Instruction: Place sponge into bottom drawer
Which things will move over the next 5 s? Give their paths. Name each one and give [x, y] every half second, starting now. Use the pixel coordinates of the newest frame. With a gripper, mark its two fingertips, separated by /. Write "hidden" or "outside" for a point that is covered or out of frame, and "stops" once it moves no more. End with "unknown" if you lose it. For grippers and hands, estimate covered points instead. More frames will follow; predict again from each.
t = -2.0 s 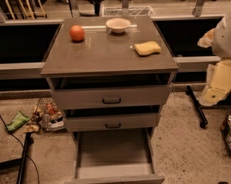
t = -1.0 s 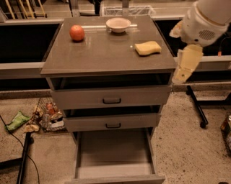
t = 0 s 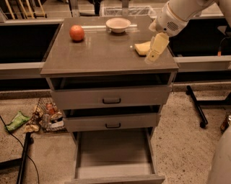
yellow sponge: [148, 49] [148, 49] [148, 49] [148, 49] [148, 49] [148, 49] [143, 49] [140, 46] [133, 38] [129, 38] [126, 45]
robot gripper with yellow fingers: [148, 61]/[150, 28] [146, 55]/[152, 29] [142, 50]/[151, 36] [140, 52]/[147, 40] [138, 55]/[144, 43] [139, 56]/[145, 44] [141, 56]/[147, 46] [140, 52]/[145, 43] [134, 46]/[141, 33] [131, 44]/[138, 31] [129, 52]/[134, 37]

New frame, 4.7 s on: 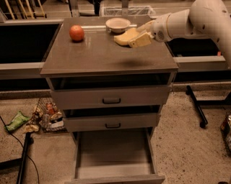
yellow sponge: [128, 37] [125, 49] [123, 61] [126, 80] [127, 90] [127, 106] [127, 122] [125, 138] [122, 144] [119, 147] [112, 151]
robot gripper with yellow fingers: [130, 44]/[137, 30] [129, 56]/[133, 41] [127, 69]/[130, 51] [130, 87]/[132, 70] [131, 97]/[132, 80] [131, 113]/[132, 96] [130, 128]/[131, 112] [129, 144]/[129, 129] [126, 150]/[126, 136] [122, 153]/[123, 140] [114, 157]/[117, 145]

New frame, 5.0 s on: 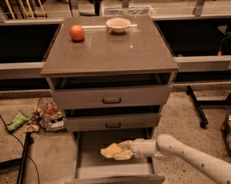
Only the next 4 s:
yellow sponge: [112, 151] [109, 153] [107, 154] [107, 154] [108, 153] [108, 152] [110, 152] [112, 152] [113, 153]
robot gripper with yellow fingers: [114, 157]/[117, 145] [111, 158]/[114, 148] [109, 159]/[113, 150] [109, 158]/[113, 150] [109, 157]/[113, 150] [109, 156]/[113, 148] [110, 155]/[115, 146] [111, 156]/[118, 145] [114, 159]/[124, 147]

